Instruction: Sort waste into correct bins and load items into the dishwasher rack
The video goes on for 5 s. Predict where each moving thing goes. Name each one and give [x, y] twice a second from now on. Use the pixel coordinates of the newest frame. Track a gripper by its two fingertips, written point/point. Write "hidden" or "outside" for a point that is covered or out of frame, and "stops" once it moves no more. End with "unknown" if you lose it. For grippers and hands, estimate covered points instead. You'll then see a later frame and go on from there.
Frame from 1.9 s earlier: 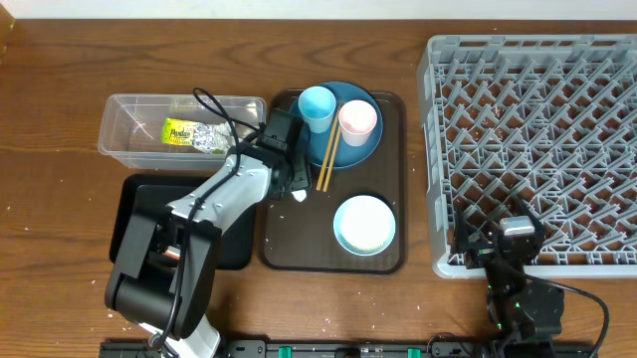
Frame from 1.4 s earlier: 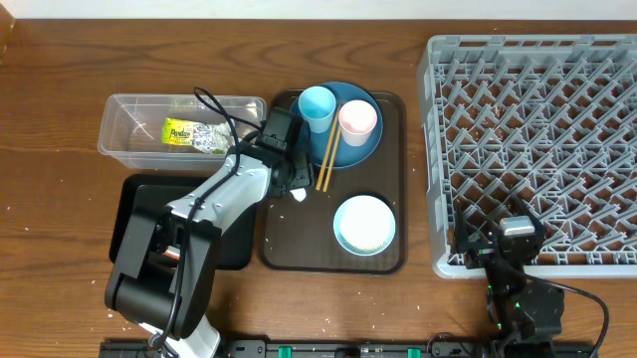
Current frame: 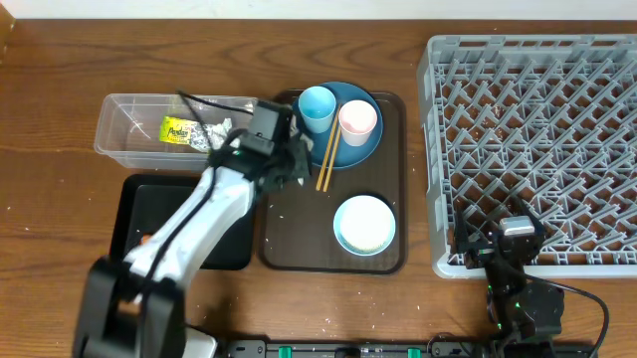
crumpled white napkin: [296, 154] [231, 111] [234, 128] [235, 133] [233, 135] [231, 136] [229, 136] [226, 136] [225, 135] stops
robot's left gripper: [300, 155]/[301, 155] [230, 125]/[232, 125] [229, 132]/[232, 131] [242, 136]/[245, 135] [252, 137]/[255, 135] [261, 125]/[263, 124] [225, 120]/[227, 119] [200, 129]/[216, 117] [208, 138]/[231, 122] [233, 214]/[266, 194] [238, 223]/[259, 212]

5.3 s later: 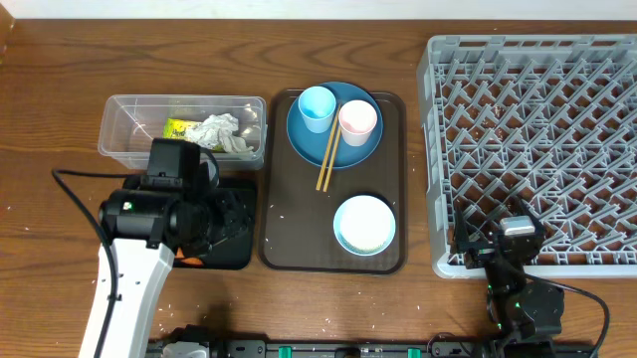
robot's left gripper: [229, 233]/[255, 220] [231, 237]/[259, 228] [223, 234]/[264, 220] [184, 208]/[227, 186] stops
robot's right gripper: [458, 207]/[513, 200] [458, 204]/[502, 205] [453, 197]/[498, 196] [399, 159]/[439, 166] [329, 150]/[362, 149] [340, 161]/[347, 162] [331, 167]/[338, 169] [338, 168]/[345, 170] [333, 173]/[342, 177] [332, 173]/[340, 177] [328, 176]/[336, 180]

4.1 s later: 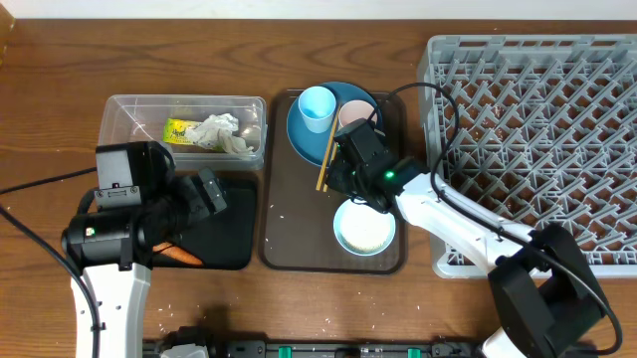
wooden chopstick: [334, 148] [334, 148] [334, 148] [334, 148] [334, 148] [334, 148] [334, 148] [334, 148] [334, 148] [335, 143] [344, 124]
robot's right gripper: [333, 173]/[342, 177] [332, 173]/[340, 177] [328, 176]/[336, 180] [327, 177]/[335, 180] [327, 176]/[336, 179] [324, 178]/[332, 182] [324, 177]/[334, 181] [325, 174]/[336, 178] [326, 178]/[335, 182] [330, 180]/[330, 180] [333, 166]/[333, 166]

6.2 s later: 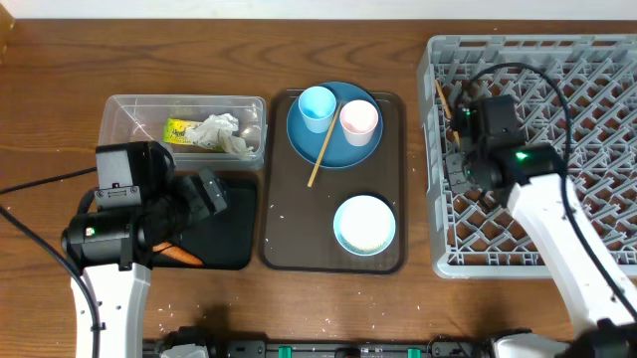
robot's right gripper: [465, 166]/[465, 166] [454, 173]/[463, 171] [447, 176]/[462, 174] [395, 144]/[402, 145] [339, 160]/[347, 163] [309, 171]/[322, 174] [311, 171]/[322, 174] [310, 173]/[322, 177] [315, 178]/[326, 181] [317, 178]/[324, 180] [320, 180]/[321, 180]

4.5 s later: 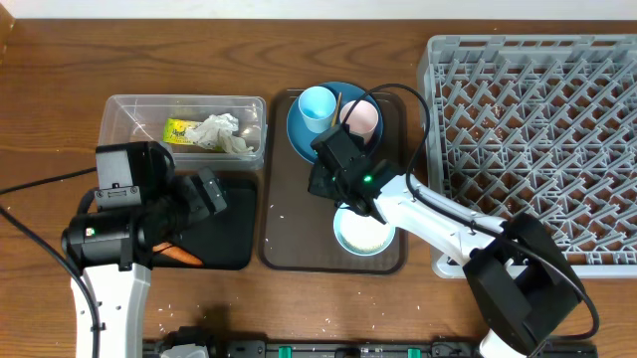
wooden chopstick: [329, 137] [327, 134] [326, 124] [360, 107] [445, 125] [453, 123] [448, 139] [449, 155] [449, 168] [446, 168] [443, 168]
robot's right gripper: [317, 178]/[324, 180] [320, 180]/[321, 180] [322, 174]/[322, 174] [374, 170]/[374, 170] [452, 180]/[452, 180] [460, 178]/[460, 178] [456, 185]/[456, 185] [455, 185]/[466, 184] [451, 186]/[466, 185] [435, 187]/[454, 186] [432, 188]/[446, 188]

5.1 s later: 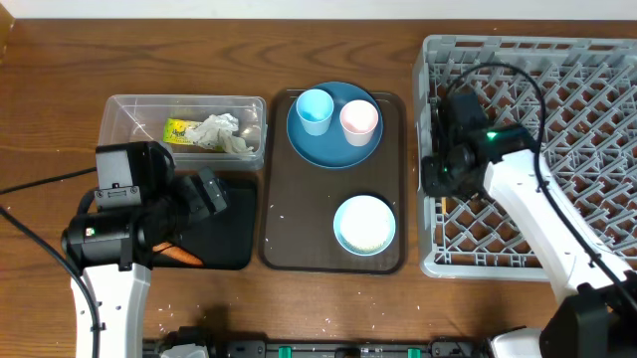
robot's right gripper: [431, 182]/[444, 182] [430, 156]/[438, 156] [428, 163]/[435, 163] [429, 166]/[432, 166] [430, 166]/[432, 166] [432, 167]/[434, 167] [435, 167]/[437, 167] [437, 167]/[439, 167] [436, 167]/[446, 167] [421, 148]/[442, 148] [370, 182]/[386, 178]

